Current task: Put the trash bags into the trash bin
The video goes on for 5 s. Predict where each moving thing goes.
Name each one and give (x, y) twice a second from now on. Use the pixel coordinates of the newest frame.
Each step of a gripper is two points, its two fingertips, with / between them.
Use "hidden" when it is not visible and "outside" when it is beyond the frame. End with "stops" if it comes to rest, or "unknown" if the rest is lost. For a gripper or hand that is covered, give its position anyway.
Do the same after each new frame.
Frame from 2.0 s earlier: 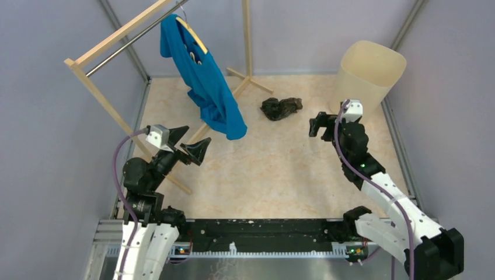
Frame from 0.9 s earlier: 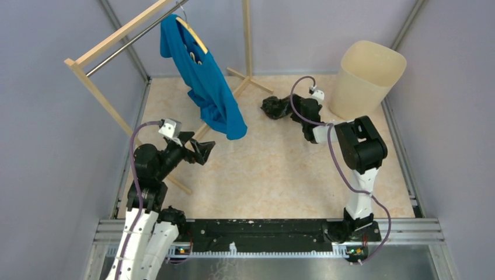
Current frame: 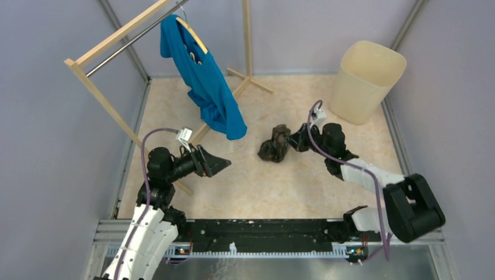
dark translucent trash bag: (275, 145) (283, 172) (285, 178) (285, 179) (290, 174) (285, 178) (284, 179) (282, 173) (276, 175) (276, 178) (281, 161)
robot's left gripper: (221, 159)/(231, 161) (262, 192)/(275, 199) (266, 180)/(281, 186) (269, 183)/(269, 183) (260, 183)/(266, 186) (262, 183)/(277, 188) (274, 184)/(280, 186) (263, 178)/(263, 178) (244, 178)/(244, 178) (246, 161)/(247, 161) (239, 162)/(249, 167)
robot's right gripper: (285, 138)/(285, 138) (290, 167)/(290, 167) (290, 172)/(290, 172) (294, 170)/(294, 170) (295, 166)/(295, 166) (291, 168)/(291, 168) (291, 174)/(291, 174) (300, 168)/(300, 168) (306, 169)/(306, 169) (305, 170)/(305, 170) (294, 108)/(294, 108)

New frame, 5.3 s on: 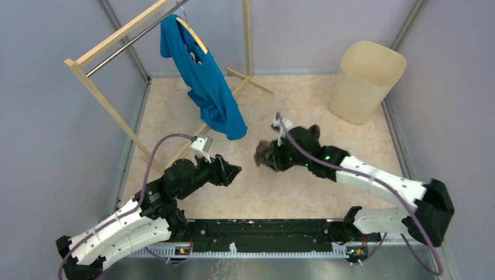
dark translucent trash bag: (285, 149) (282, 168) (280, 178) (273, 172) (257, 171) (261, 176) (267, 177) (264, 176) (262, 177) (270, 169) (278, 166)
robot's left gripper: (229, 162)/(241, 167) (231, 169)/(249, 174) (249, 171)/(267, 175) (254, 173)/(254, 173) (236, 156)/(236, 156) (240, 169)/(240, 169) (251, 164)/(251, 164) (254, 160)/(254, 160) (253, 160)/(253, 160) (229, 140)/(239, 145) (230, 156)/(249, 161)
robot's right gripper: (266, 162)/(269, 161) (270, 168)/(285, 161) (295, 159)/(315, 160) (299, 169)/(300, 169) (298, 149)/(298, 149) (275, 176)/(284, 173) (259, 165)/(268, 151) (266, 166)/(270, 150) (256, 172)/(257, 158) (268, 144)/(268, 144) (289, 148)/(289, 148)

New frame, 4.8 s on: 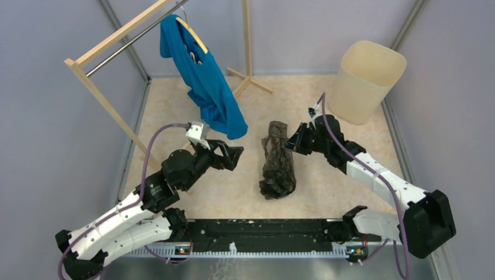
dark translucent trash bag: (278, 162) (281, 171) (281, 174) (280, 176) (278, 111) (281, 156) (289, 85) (277, 101) (271, 151) (263, 161) (255, 160)
robot's left gripper: (223, 141)/(243, 147) (244, 164)/(261, 167) (267, 150)/(283, 154) (266, 152)/(266, 152) (251, 109)/(251, 109) (255, 149)/(255, 149) (254, 137)/(254, 137) (253, 103)/(253, 103) (248, 167)/(248, 167) (251, 110)/(251, 110) (237, 133)/(237, 133)
robot's right gripper: (283, 144)/(283, 144) (298, 157)/(298, 157) (294, 158)/(294, 158) (295, 159)/(295, 159) (305, 105)/(305, 105) (301, 139)/(301, 139) (302, 135)/(302, 135) (318, 86)/(318, 86) (296, 170)/(296, 170) (296, 116)/(296, 116) (298, 139)/(299, 139)

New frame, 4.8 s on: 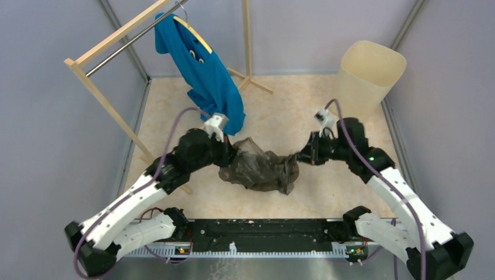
dark translucent trash bag: (258, 168) (249, 146) (251, 149) (271, 135) (289, 124) (284, 142) (275, 156) (274, 159) (273, 166) (267, 172) (265, 172)
robot's left gripper: (240, 152)/(240, 152) (233, 124)/(233, 124) (241, 125)/(241, 125) (238, 122)/(250, 128) (206, 125)/(228, 130) (212, 140)/(234, 144) (223, 175)/(241, 169) (233, 190)/(246, 178) (250, 184)/(250, 184) (247, 167)/(247, 167) (250, 165)/(250, 165)
robot's right gripper: (294, 158)/(294, 158) (305, 143)/(323, 142) (285, 151)/(294, 140) (278, 149)/(278, 149) (309, 106)/(309, 106) (270, 162)/(270, 162) (270, 191)/(271, 190) (270, 192)/(271, 191) (268, 201)/(275, 193) (264, 171)/(281, 163) (253, 168)/(267, 164)

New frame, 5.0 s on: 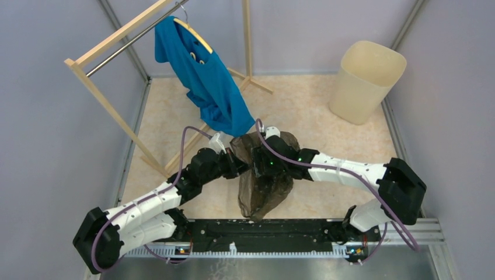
dark translucent trash bag: (265, 172) (268, 167) (268, 168) (302, 109) (284, 126) (280, 153) (259, 171) (237, 184) (237, 180) stops
cream plastic trash bin: (367, 80) (367, 80) (367, 80) (367, 80) (367, 80) (367, 80) (367, 80) (367, 80) (367, 80) (367, 83) (359, 92)
robot's left gripper: (250, 165)/(250, 165) (250, 160)/(250, 160) (250, 161)/(250, 161) (274, 104)/(274, 104) (248, 165)/(248, 165) (237, 141)/(237, 141) (206, 138)/(206, 138) (211, 136)/(211, 136) (226, 125)/(226, 125) stops
robot's right gripper: (253, 169)/(267, 165) (262, 152)/(279, 147) (263, 158)/(264, 157) (323, 69)/(323, 69) (306, 161)/(306, 161) (314, 136)/(314, 136) (308, 131)/(325, 126) (324, 73)/(349, 75) (335, 67)/(360, 67) (339, 71)/(348, 70) (325, 89)/(325, 89)

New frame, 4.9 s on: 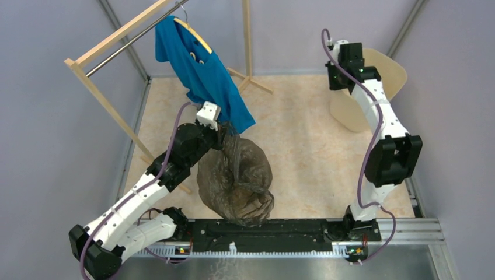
dark translucent trash bag: (235, 178) (234, 177) (237, 176) (238, 177) (233, 165) (226, 160) (225, 158) (225, 161) (253, 131) (299, 99) (318, 111)
cream plastic trash bin: (367, 88) (314, 113) (316, 130) (317, 135) stops
robot's left gripper: (228, 127)/(228, 127) (227, 127)/(227, 127) (227, 121)/(227, 121) (226, 120)/(226, 120) (221, 108)/(221, 108) (231, 98)/(231, 98) (233, 94)/(233, 94) (234, 96)/(234, 96) (205, 98)/(225, 107) (205, 94)/(226, 105) (252, 91)/(267, 102)
robot's right gripper: (330, 85)/(330, 85) (283, 124)/(283, 124) (289, 141)/(289, 141) (287, 147)/(299, 138) (264, 129)/(283, 114) (231, 154)/(247, 139) (214, 157)/(237, 145) (230, 155)/(230, 155) (251, 125)/(251, 125) (327, 92)/(327, 92) (329, 101)/(329, 101)

